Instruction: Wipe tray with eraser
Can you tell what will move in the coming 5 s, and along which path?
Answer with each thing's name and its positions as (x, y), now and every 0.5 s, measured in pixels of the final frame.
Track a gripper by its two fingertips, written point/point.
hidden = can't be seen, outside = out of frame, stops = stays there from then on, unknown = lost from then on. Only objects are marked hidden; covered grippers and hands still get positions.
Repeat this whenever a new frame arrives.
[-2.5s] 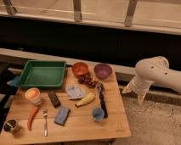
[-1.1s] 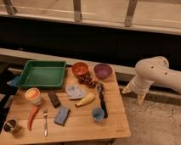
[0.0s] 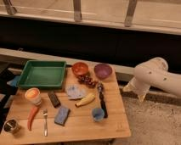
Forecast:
robot's right gripper: (127, 90)/(144, 101) (129, 92)/(146, 103) (119, 87)/(137, 94) (110, 83)/(128, 89) (103, 84)/(121, 88) (85, 82)/(102, 83) (79, 82)/(96, 81) (78, 83)/(94, 82) (65, 84)/(81, 82) (55, 86)/(71, 84) (56, 87)/(71, 84)

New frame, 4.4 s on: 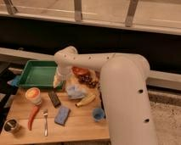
black eraser: (54, 99) (54, 99) (54, 99) (54, 99) (54, 99) (55, 99) (58, 97) (67, 92) (73, 84) (65, 75) (59, 70)
robot's right gripper: (57, 86)/(72, 83) (56, 86)/(71, 83) (53, 91)/(68, 87) (48, 97)/(63, 92) (48, 100)/(62, 95) (52, 100)/(61, 97) (59, 96)/(60, 96) (68, 91)/(69, 90) (76, 82)/(77, 82) (67, 74)/(68, 74) (59, 68)/(60, 68)

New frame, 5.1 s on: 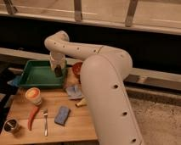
black eraser: (58, 69) (56, 72) (53, 72) (51, 72) (48, 72) (48, 75) (53, 74) (47, 73) (49, 75) (49, 72) (49, 70)
robot's right gripper: (59, 68)/(60, 68) (58, 70)/(59, 69) (55, 69)/(56, 69) (51, 68)/(52, 68) (49, 70)/(50, 70) (49, 73)/(50, 73) (55, 72)/(56, 72) (48, 70)/(49, 70) (49, 74)/(50, 74) (52, 68)/(53, 68) (46, 70)/(47, 70)

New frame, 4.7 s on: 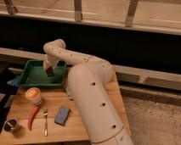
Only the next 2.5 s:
black eraser: (49, 70) (49, 71) (49, 71) (50, 72) (50, 74) (51, 76)
robot's right gripper: (51, 68)/(52, 68) (45, 73)/(46, 73) (50, 70)/(51, 70) (48, 70)/(49, 69) (45, 74)/(46, 74) (53, 74)/(54, 74)

